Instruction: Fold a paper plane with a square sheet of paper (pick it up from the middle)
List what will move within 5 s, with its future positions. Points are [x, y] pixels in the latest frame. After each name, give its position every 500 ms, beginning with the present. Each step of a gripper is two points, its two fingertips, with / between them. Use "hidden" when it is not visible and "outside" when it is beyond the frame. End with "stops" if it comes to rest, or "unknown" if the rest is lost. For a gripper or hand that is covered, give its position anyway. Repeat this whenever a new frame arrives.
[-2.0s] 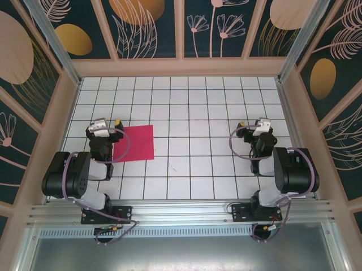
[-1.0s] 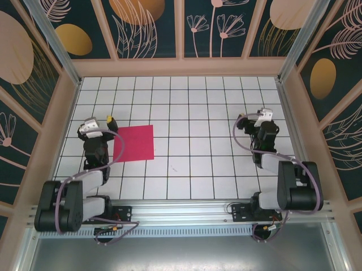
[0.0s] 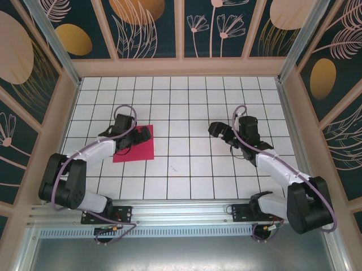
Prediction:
red square paper sheet: [134, 143] [148, 142] [175, 144] [185, 146] [186, 146] [191, 145] [193, 145] [193, 145] [194, 145] [187, 141] [182, 138]
robot's left gripper: [130, 141]/[146, 135] [146, 142]/[163, 139] [187, 145]/[204, 141] [163, 127]/[179, 118] [134, 132]/[151, 123] [135, 133]/[152, 124] [132, 134]/[150, 126] [131, 135]/[149, 128] [131, 136]/[150, 129] [133, 137]/[151, 130] [138, 134]/[156, 128]
robot's right gripper: [211, 127]/[224, 133] [211, 129]/[225, 136] [221, 132]/[237, 141] [208, 135]/[219, 141] [184, 150]/[195, 154] [197, 148]/[209, 151] [185, 141]/[202, 141] [185, 142]/[201, 142] [186, 142]/[200, 141] [185, 139]/[193, 139] [186, 132]/[192, 135]

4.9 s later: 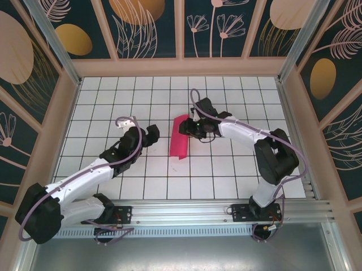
red square paper sheet: [181, 138] [186, 140] [191, 143] [196, 145] stops
robot's left gripper: [135, 135]/[153, 128] [156, 133]/[173, 129] [167, 135]/[178, 133] [172, 137]/[181, 135] [174, 137]/[183, 135] [175, 139]/[183, 137] [176, 140]/[183, 138] [177, 141]/[184, 139] [177, 141]/[184, 139] [181, 142]/[184, 141] [189, 140]/[190, 140]
robot's right gripper: [180, 132]/[187, 134] [194, 137]/[203, 141] [201, 139]/[211, 142] stops

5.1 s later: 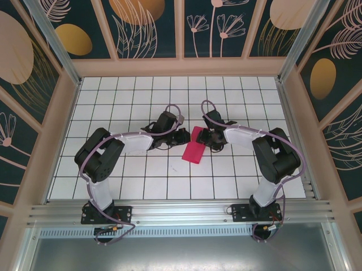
robot's right gripper: [200, 141]/[210, 145] [200, 141]/[210, 145] [200, 142]/[210, 145] [200, 142]/[210, 145] [200, 142]/[210, 145] [200, 142]/[210, 145] [200, 140]/[211, 144] [204, 140]/[210, 143] [202, 140]/[204, 141] [201, 142]/[203, 144] [203, 146]/[204, 148]

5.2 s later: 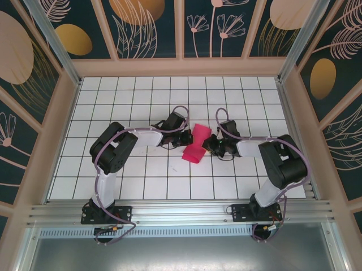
robot's right gripper: [203, 146]/[205, 148] [200, 145]/[202, 147] [200, 148]/[202, 150] [198, 152]/[201, 154] [197, 153]/[199, 155] [196, 155]/[199, 157] [195, 159]/[198, 161] [195, 159]/[198, 161] [201, 146]/[204, 148] [204, 145]/[206, 147] [203, 134]/[206, 136]

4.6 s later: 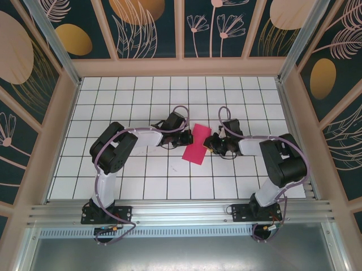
robot's right gripper: [204, 145]/[206, 146] [204, 137]/[206, 139] [205, 131]/[207, 133] [206, 133]/[208, 135] [206, 125]/[209, 126] [208, 128]/[210, 130] [209, 128]/[211, 130] [209, 127]/[211, 129] [209, 132]/[211, 135] [207, 139]/[209, 141] [202, 145]/[204, 147]

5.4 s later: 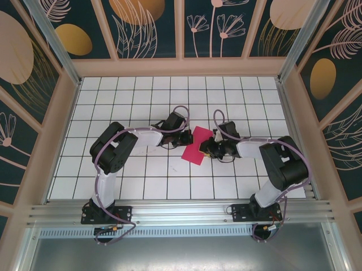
robot's left gripper: [192, 142]/[192, 142] [192, 142]/[192, 142] [192, 142]/[192, 142] [192, 142]/[192, 142] [192, 142]/[192, 142] [191, 142]/[192, 142] [182, 134]/[186, 133] [175, 141]/[180, 140] [177, 145]/[183, 143] [180, 146]/[186, 144] [185, 147]/[189, 146]
robot's right gripper: [199, 150]/[202, 151] [197, 153]/[200, 155] [195, 160]/[198, 162] [199, 150]/[202, 152] [207, 131]/[209, 133] [208, 131]/[211, 133] [200, 138]/[205, 140] [200, 146]/[206, 148] stops

